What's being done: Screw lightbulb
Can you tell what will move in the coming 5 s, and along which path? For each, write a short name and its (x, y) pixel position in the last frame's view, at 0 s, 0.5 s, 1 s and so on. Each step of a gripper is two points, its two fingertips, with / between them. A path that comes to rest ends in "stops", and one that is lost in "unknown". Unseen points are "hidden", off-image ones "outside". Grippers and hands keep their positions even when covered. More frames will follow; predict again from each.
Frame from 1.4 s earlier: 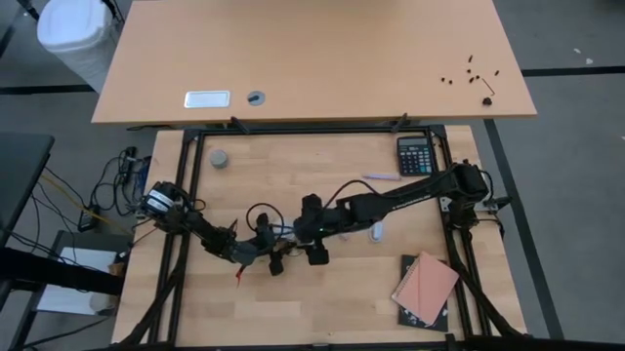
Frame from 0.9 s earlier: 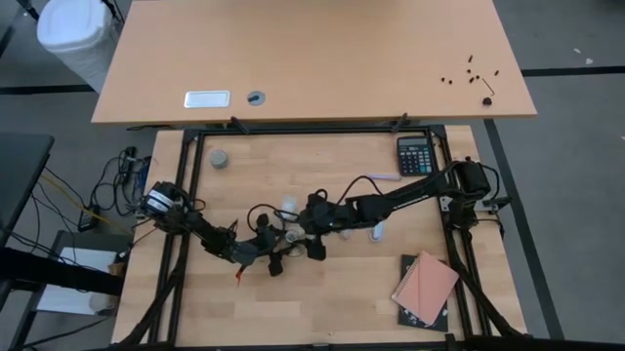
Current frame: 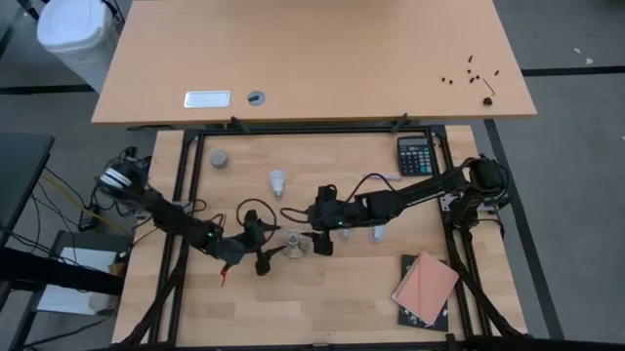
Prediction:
white lightbulb: (277, 182) (286, 184) (294, 185) (300, 185) (299, 184) hidden hidden hidden hidden hidden (302, 188)
robot's left gripper: (281, 228)/(286, 246) (274, 199)/(285, 210) (290, 192)/(300, 204) (296, 197)/(302, 211) (296, 190)/(303, 204) (281, 180)/(294, 189) (273, 181)/(286, 188) (270, 178)/(283, 184) (272, 180)/(285, 187) (279, 183)/(285, 187) (301, 181)/(307, 187)
robot's right gripper: (301, 233)/(303, 213) (301, 228)/(307, 207) (310, 238)/(315, 218) (310, 240)/(315, 219) (309, 238)/(314, 217) (307, 238)/(312, 217) (305, 241)/(309, 219) (304, 241)/(309, 219) (304, 241)/(308, 219) (304, 239)/(308, 218) (322, 218)/(330, 197)

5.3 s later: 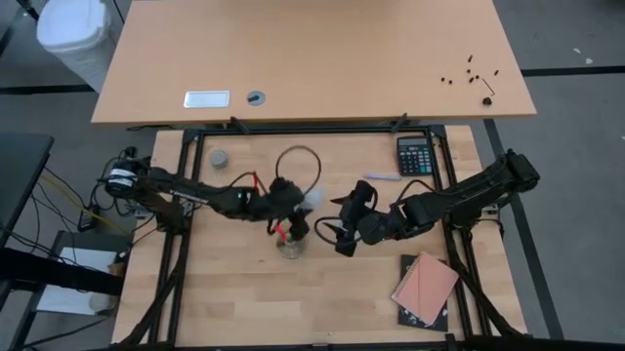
white lightbulb: (311, 202) (301, 233) (292, 246) (289, 242) (290, 236) (290, 237) (291, 236) (289, 237) (286, 239) stops
robot's left gripper: (309, 201)/(313, 210) (301, 240)/(304, 251) (289, 245)/(292, 256) (287, 236)/(290, 247) (293, 231)/(297, 242) (294, 233)/(297, 244) (295, 233)/(298, 243) (294, 232)/(298, 247) stops
robot's right gripper: (324, 224)/(332, 203) (325, 258)/(331, 236) (313, 250)/(321, 230) (299, 244)/(308, 225) (296, 240)/(304, 221) (298, 241)/(306, 222) (298, 242)/(306, 223) (298, 242)/(306, 223) (301, 244)/(308, 225) (306, 249)/(313, 229) (311, 252)/(317, 231)

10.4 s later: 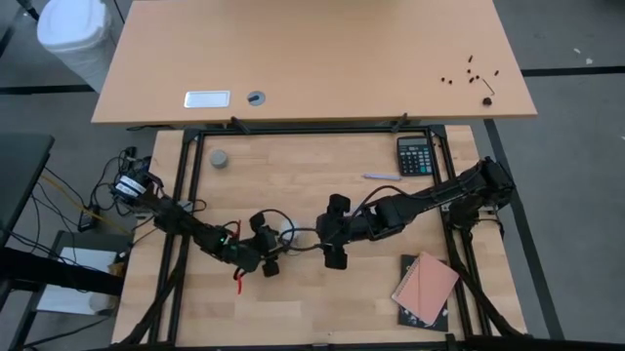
robot's left gripper: (287, 233)/(290, 244) (289, 232)/(292, 244) (294, 234)/(297, 246) (294, 232)/(298, 243) (296, 232)/(300, 243) (297, 231)/(301, 242) (300, 232)/(304, 243) stops
robot's right gripper: (316, 246)/(317, 224) (311, 251)/(312, 230) (307, 242)/(307, 220) (308, 242)/(307, 219) (303, 242)/(300, 215) (297, 245)/(293, 219) (298, 243)/(295, 221) (303, 240)/(301, 222) (301, 239)/(304, 222) stops

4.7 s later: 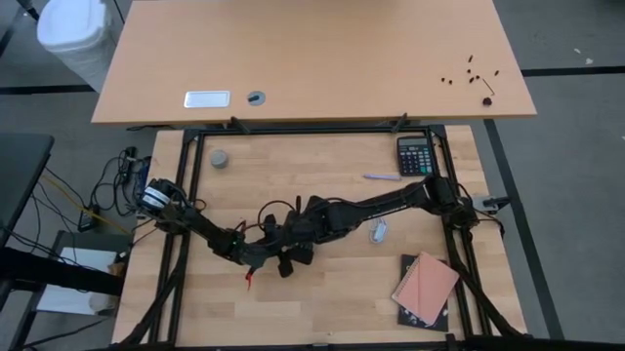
robot's right gripper: (297, 242)/(303, 225) (296, 243)/(305, 224) (298, 244)/(306, 221) (308, 247)/(312, 224) (313, 246)/(313, 221) (311, 245)/(309, 221) (309, 246)/(303, 222) (305, 248)/(299, 224) (302, 252)/(298, 227) (307, 249)/(304, 225) (312, 250)/(307, 226)

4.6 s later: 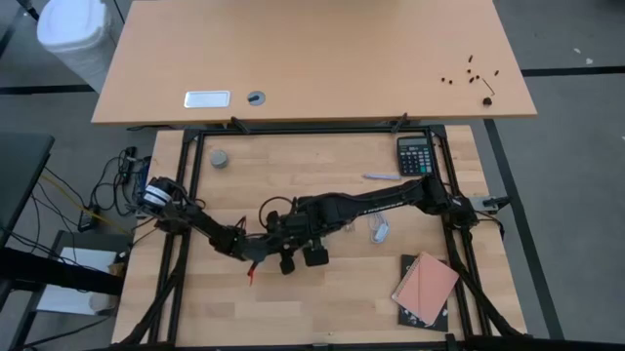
robot's left gripper: (305, 230)/(309, 241) (307, 233)/(310, 244) (308, 237)/(310, 252) (312, 234)/(316, 252) (317, 236)/(322, 252) stops
robot's right gripper: (307, 249)/(304, 225) (315, 250)/(309, 226) (316, 247)/(309, 223) (315, 247)/(310, 223) (314, 248)/(309, 224) (315, 250)/(310, 226) (321, 249)/(310, 227) (323, 248)/(307, 232) (319, 248)/(303, 234) stops

